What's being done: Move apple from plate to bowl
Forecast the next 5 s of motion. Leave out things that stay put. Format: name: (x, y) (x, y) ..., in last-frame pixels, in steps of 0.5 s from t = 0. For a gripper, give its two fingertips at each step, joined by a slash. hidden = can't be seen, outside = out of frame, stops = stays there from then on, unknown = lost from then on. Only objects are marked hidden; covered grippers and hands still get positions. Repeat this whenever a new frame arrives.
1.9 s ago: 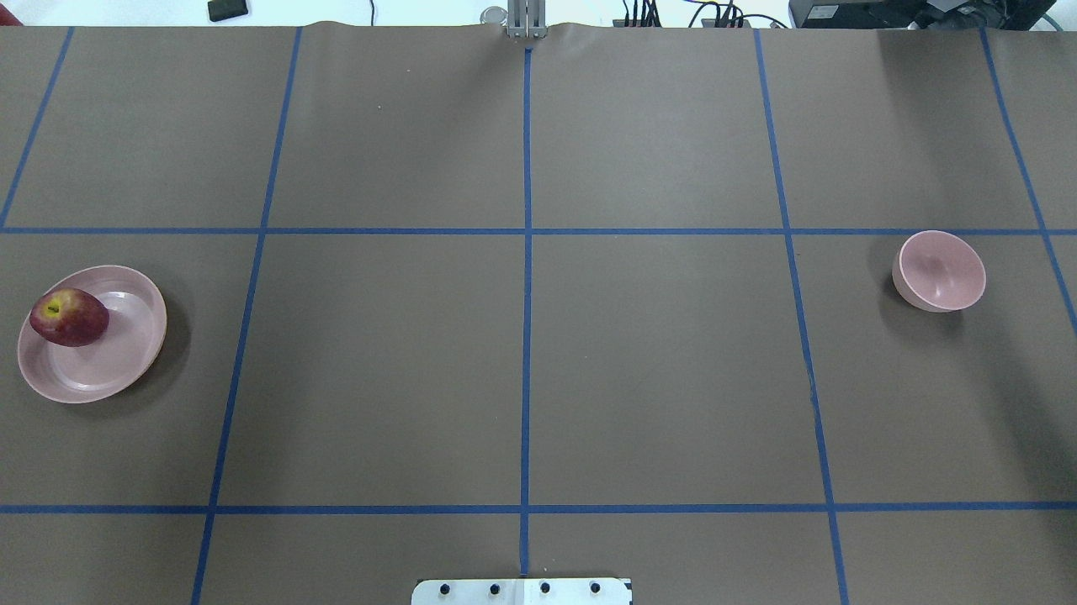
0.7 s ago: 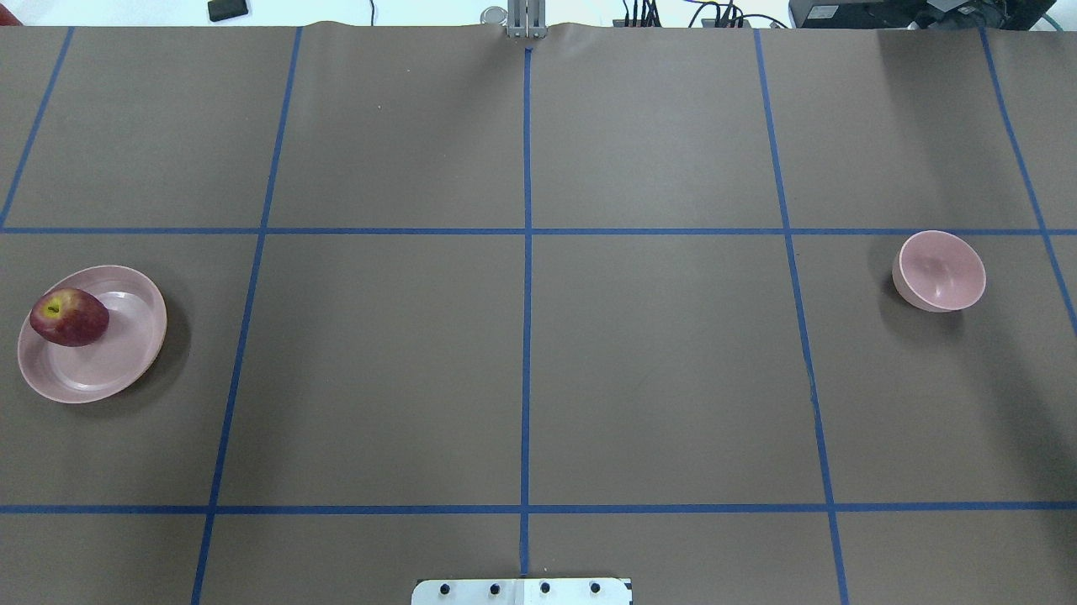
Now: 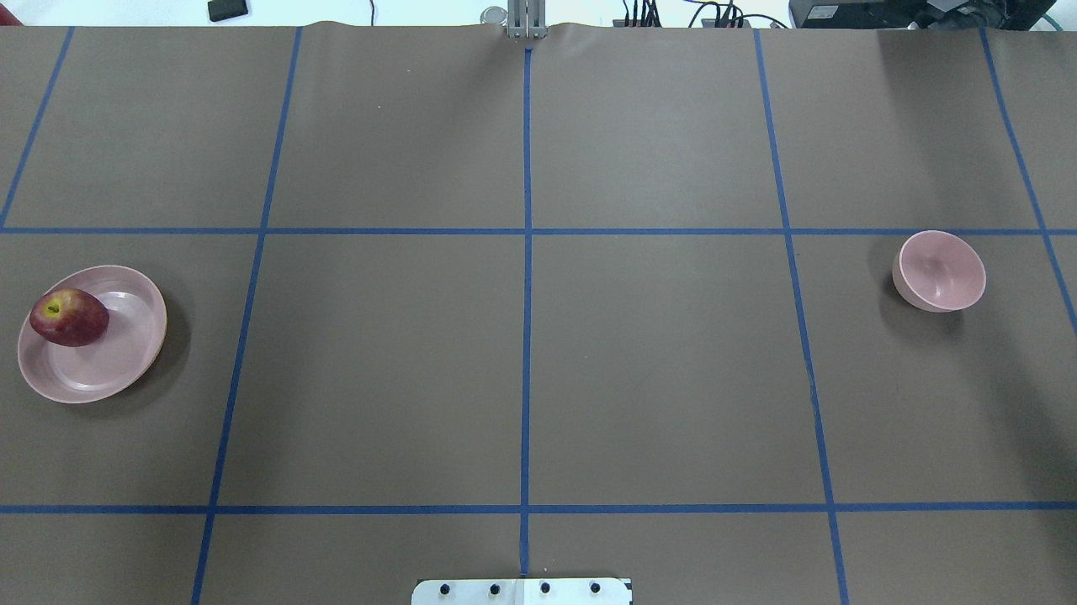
small pink bowl: (937, 272) (937, 272) (937, 272) (937, 272) (937, 272) (937, 272) (935, 272) (919, 269) (855, 253) (702, 247) (580, 237)
robot's right gripper: outside outside (1064, 271)/outside (1029, 258)/outside (993, 261)/(1047, 256) (958, 265)/(1010, 264) (948, 276)/(989, 275) (958, 276)/(960, 276) (922, 263)/(924, 263) (718, 273)/(720, 274) (589, 253)/(591, 254)

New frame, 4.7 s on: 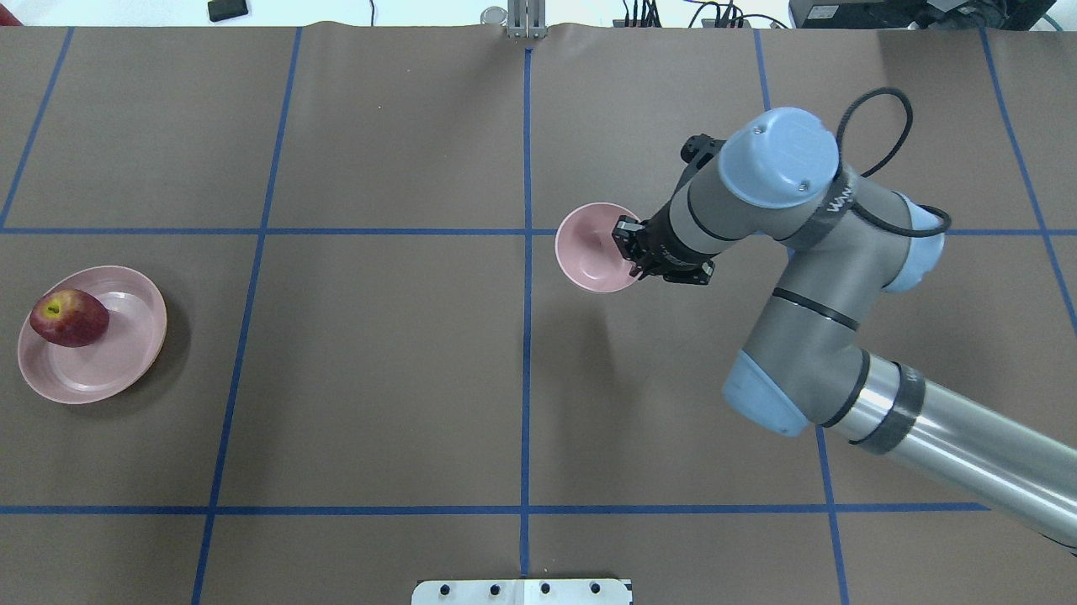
small pink bowl: (599, 247) (562, 227) (529, 209) stops
robot's left gripper: outside outside outside outside outside outside/(32, 278) outside/(48, 291) (10, 296)/(73, 301) (31, 311)/(95, 316) (34, 315)/(98, 319) (49, 315)/(105, 319)
robot's right gripper: (637, 269)/(640, 270) (564, 233)/(566, 235) (561, 233)/(564, 235) (550, 225)/(581, 246) (711, 189)/(766, 229) (925, 232)/(985, 257) (1003, 264)/(1067, 274) (1012, 272)/outside stops

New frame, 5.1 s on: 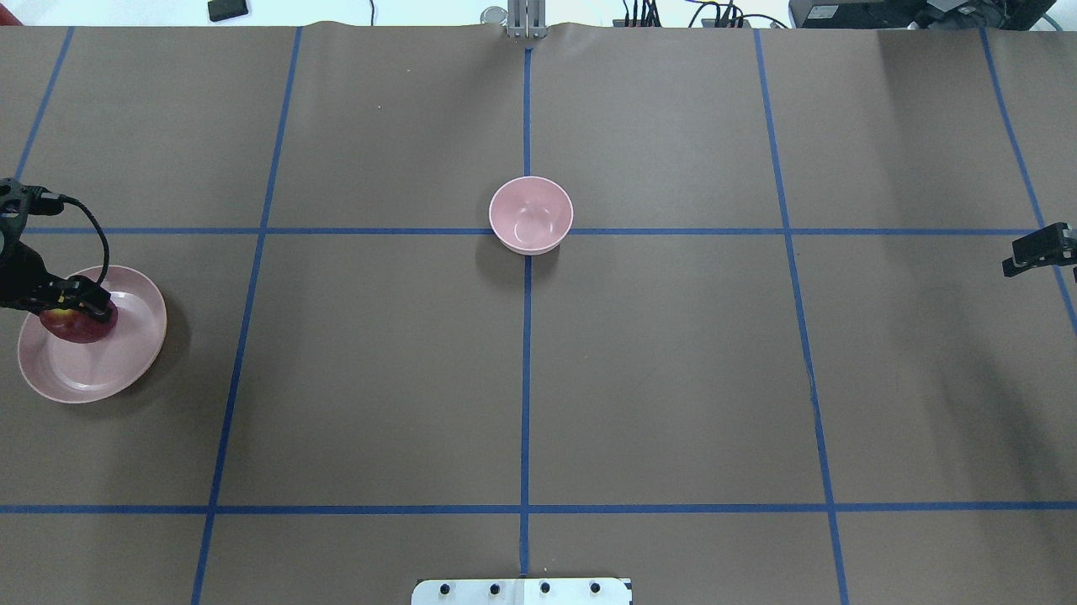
red apple: (77, 313) (203, 275) (328, 238) (459, 204) (537, 188) (537, 189) (530, 194) (525, 201) (529, 215) stops
robot's left gripper: (57, 313)/(109, 317) (131, 280)/(182, 281) (276, 224)/(331, 222) (440, 208)/(495, 204) (526, 184)/(579, 176) (510, 184)/(562, 180) (503, 185)/(554, 180) (500, 202)/(551, 198) (501, 213)/(553, 210) (501, 208)/(561, 205) (439, 197)/(504, 198)

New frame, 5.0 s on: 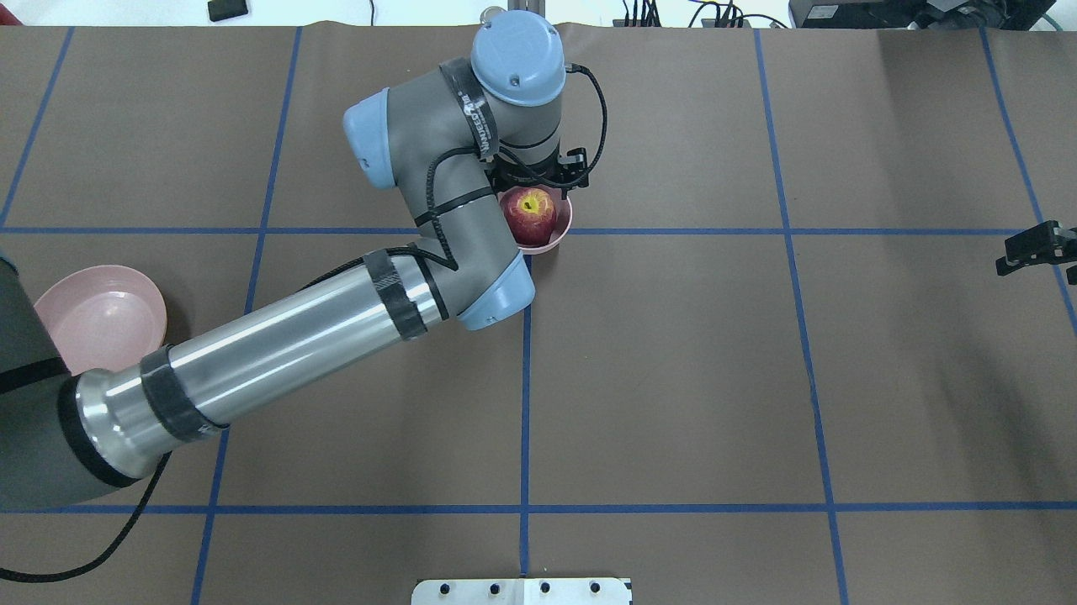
robot's left gripper: (434, 198)/(499, 199) (194, 182)/(260, 198) outside outside outside outside stops
robot's right gripper: (1002, 268)/(1068, 275) (1001, 266)/(1067, 273) (1013, 256)/outside (1034, 249)/outside (1065, 258)/outside outside outside outside stops

